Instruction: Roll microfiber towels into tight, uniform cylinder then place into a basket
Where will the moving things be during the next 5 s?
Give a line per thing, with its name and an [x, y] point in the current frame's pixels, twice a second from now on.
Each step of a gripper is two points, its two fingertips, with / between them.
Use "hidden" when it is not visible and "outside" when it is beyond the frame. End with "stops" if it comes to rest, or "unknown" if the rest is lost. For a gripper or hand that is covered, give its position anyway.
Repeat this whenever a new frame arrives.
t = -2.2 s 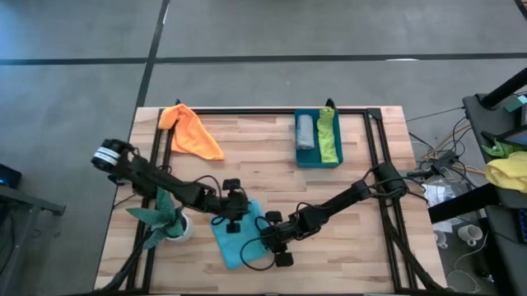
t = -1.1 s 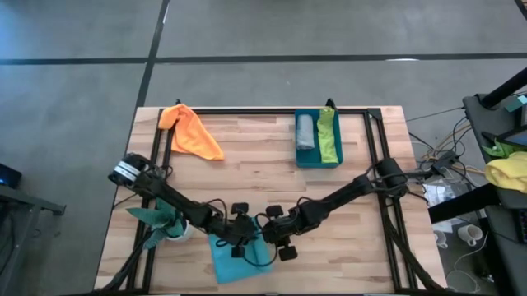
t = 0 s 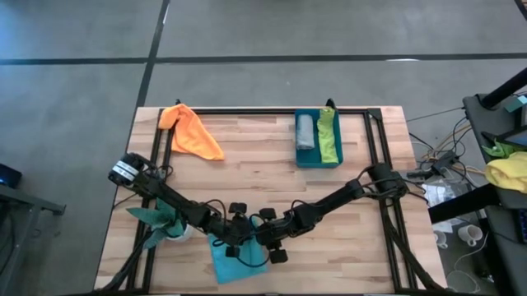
robot's left gripper: [252, 231]/[251, 238] [251, 232]/[250, 239] [252, 233]/[251, 240] [251, 233]/[250, 240] [250, 234]/[249, 241] [251, 231]/[249, 244] [251, 232]/[248, 246] [249, 235]/[247, 249] [248, 235]/[246, 249] [248, 239]/[246, 253] [235, 233]/[234, 248]
robot's right gripper: [260, 245]/[259, 240] [259, 244]/[258, 239] [260, 239]/[259, 234] [258, 234]/[257, 227] [258, 239]/[255, 228] [259, 245]/[254, 226] [259, 248]/[254, 228] [253, 249]/[249, 228] [259, 254]/[254, 233] stops

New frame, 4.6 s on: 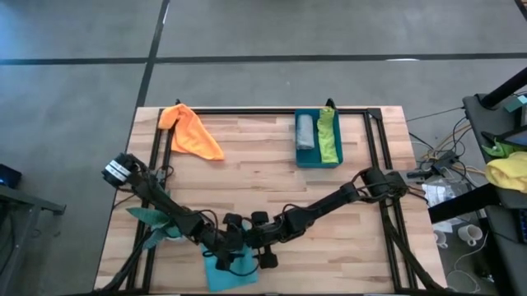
robot's left gripper: [248, 239]/[245, 253] [230, 238]/[229, 253] [225, 246]/[225, 261] [229, 242]/[228, 257] [230, 241]/[229, 256] [229, 242]/[227, 257] [224, 244]/[222, 259] [239, 244]/[238, 259] stops
robot's right gripper: [253, 256]/[249, 234] [258, 256]/[255, 235] [255, 258]/[253, 237] [251, 259]/[249, 238] [245, 260]/[243, 238] [233, 265]/[232, 243] [237, 265]/[236, 243] [241, 266]/[238, 244] [245, 266]/[241, 244] [248, 266]/[244, 243] [242, 279]/[240, 256]

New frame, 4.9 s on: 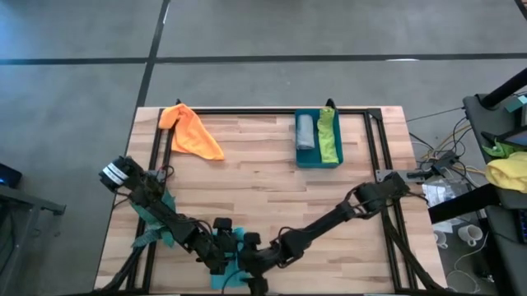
turquoise microfiber towel: [228, 260] [230, 259] [231, 259] [232, 258] [245, 251] [264, 239] [276, 233] [278, 234] stops
robot's left gripper: [236, 242]/[235, 257] [236, 243]/[235, 257] [236, 243]/[234, 258] [239, 234]/[238, 249] [254, 226]/[252, 240] [275, 213]/[273, 227] [280, 206]/[278, 220] [279, 209]/[277, 223] [277, 209]/[275, 223] [267, 233]/[265, 248] [264, 238]/[262, 252]
robot's right gripper: [240, 280]/[238, 256] [249, 280]/[246, 257] [243, 282]/[241, 259] [245, 283]/[242, 261] [259, 276]/[255, 254] [284, 259]/[281, 238] [297, 250]/[294, 228] [302, 227]/[296, 208] [298, 231]/[291, 212] [294, 233]/[287, 214] [288, 235]/[281, 215]

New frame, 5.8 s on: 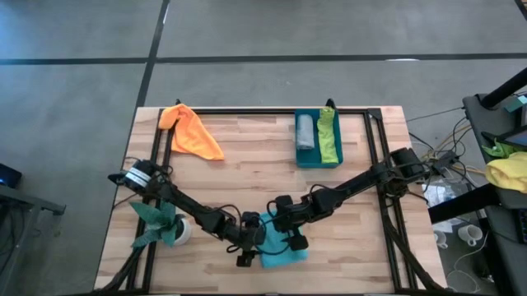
robot's left gripper: [263, 239]/[261, 253] [262, 239]/[260, 253] [263, 239]/[261, 253] [263, 239]/[261, 253] [263, 239]/[261, 253] [266, 236]/[264, 251] [296, 224]/[295, 239] [301, 230]/[301, 245] [291, 231]/[291, 245] stops
robot's right gripper: [282, 240]/[275, 220] [309, 225]/[306, 205] [319, 227]/[315, 208] [309, 233]/[304, 213] [300, 239]/[295, 219] [295, 240]/[291, 220] [294, 240]/[290, 220] [293, 240]/[290, 220] [292, 237]/[289, 217] [303, 233]/[299, 212] [310, 236]/[305, 215]

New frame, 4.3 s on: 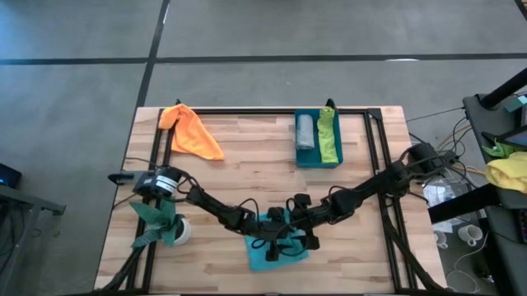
robot's left gripper: [291, 232]/[290, 245] [291, 232]/[290, 246] [291, 231]/[290, 245] [291, 230]/[290, 243] [292, 229]/[291, 243] [292, 229]/[291, 243] [291, 228]/[290, 242] [292, 228]/[290, 242] [292, 228]/[290, 242] [292, 226]/[290, 240] [294, 215]/[295, 229]
robot's right gripper: [292, 237]/[289, 216] [313, 234]/[308, 214] [307, 240]/[303, 219] [297, 250]/[307, 232] [301, 260]/[310, 249] [304, 257]/[304, 256] [293, 261]/[296, 253] [311, 242]/[309, 231] [299, 255]/[296, 244] [298, 261]/[295, 250] [298, 262]/[295, 251]

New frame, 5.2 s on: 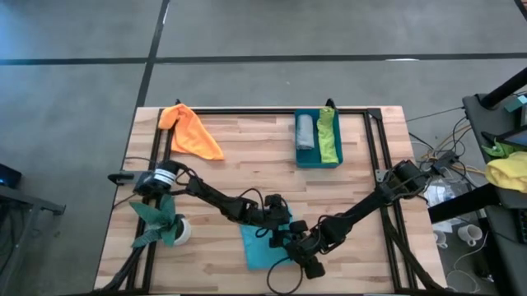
robot's left gripper: [291, 215]/[292, 229] [289, 215]/[289, 228] [289, 215]/[289, 228] [290, 213]/[289, 227] [282, 231]/[283, 246] [287, 226]/[289, 240] stops
robot's right gripper: [298, 262]/[295, 251] [305, 258]/[301, 247] [293, 257]/[290, 245] [291, 260]/[288, 249] [290, 260]/[288, 249] [290, 260]/[288, 250] [289, 261]/[286, 250] [299, 235]/[298, 224] [299, 232]/[295, 219] [298, 237]/[294, 218] [298, 237]/[294, 218]

